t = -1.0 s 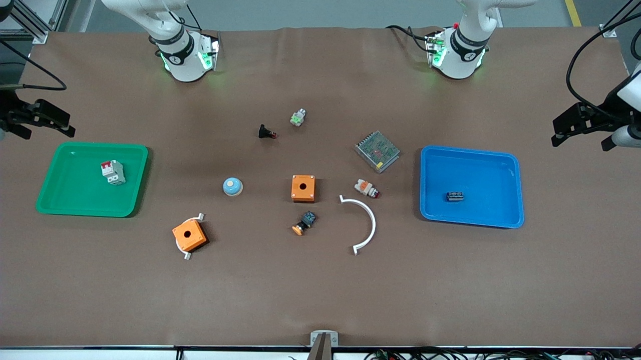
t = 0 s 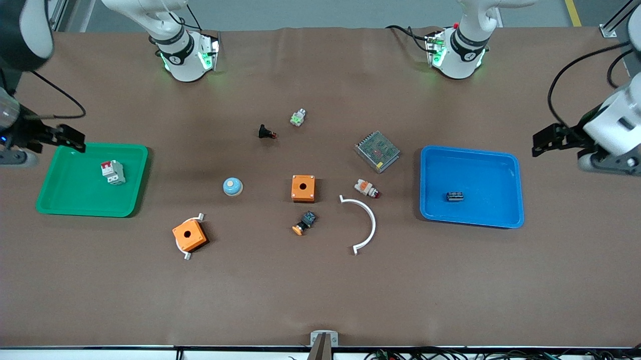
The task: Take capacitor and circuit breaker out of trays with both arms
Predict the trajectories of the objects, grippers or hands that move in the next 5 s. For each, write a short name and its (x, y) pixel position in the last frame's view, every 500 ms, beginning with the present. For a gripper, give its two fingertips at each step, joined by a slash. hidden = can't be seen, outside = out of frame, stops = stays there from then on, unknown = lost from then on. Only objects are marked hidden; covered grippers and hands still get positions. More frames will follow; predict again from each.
white and red circuit breaker: (113, 172) (113, 172) (113, 172) (113, 172) (113, 172) (112, 174) (129, 179) (179, 187) (221, 195) (255, 201) (261, 201)
small black capacitor: (455, 196) (455, 196) (455, 196) (455, 196) (455, 196) hidden hidden (340, 228) stops
robot's left gripper: (536, 153)/(578, 157) (491, 171)/(525, 175) (456, 186)/(484, 189) (439, 190)/(464, 192) (444, 192)/(458, 193) (431, 212)/(445, 210) (371, 222)/(384, 216) (332, 230)/(343, 222) (327, 237)/(347, 224) (361, 244)/(384, 231) (421, 219)/(450, 212)
robot's right gripper: (42, 149)/(82, 149) (74, 167)/(107, 165) (77, 175)/(105, 169) (87, 174)/(112, 167) (97, 177)/(119, 170) (107, 178)/(118, 174) (106, 183)/(118, 179) (163, 194)/(175, 192) (219, 200)/(231, 200) (253, 202)/(264, 203) (251, 202)/(269, 205)

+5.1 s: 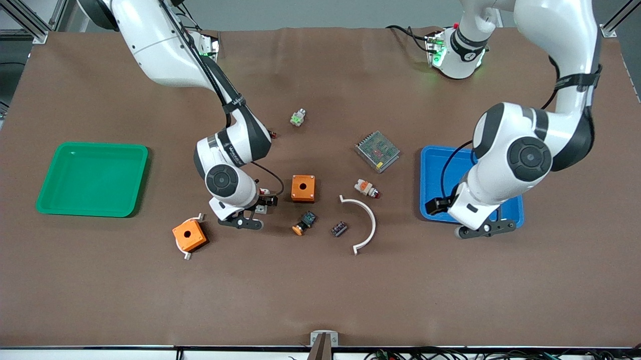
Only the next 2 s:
robot's left gripper: (433, 212)/(465, 207) (495, 201)/(530, 200) (535, 171)/(576, 171) (543, 163)/(586, 167) (549, 150)/(594, 154)
robot's right gripper: (247, 199)/(270, 202) (209, 186)/(240, 189) (113, 153)/(149, 154) (72, 135)/(111, 133) (54, 133)/(94, 131)

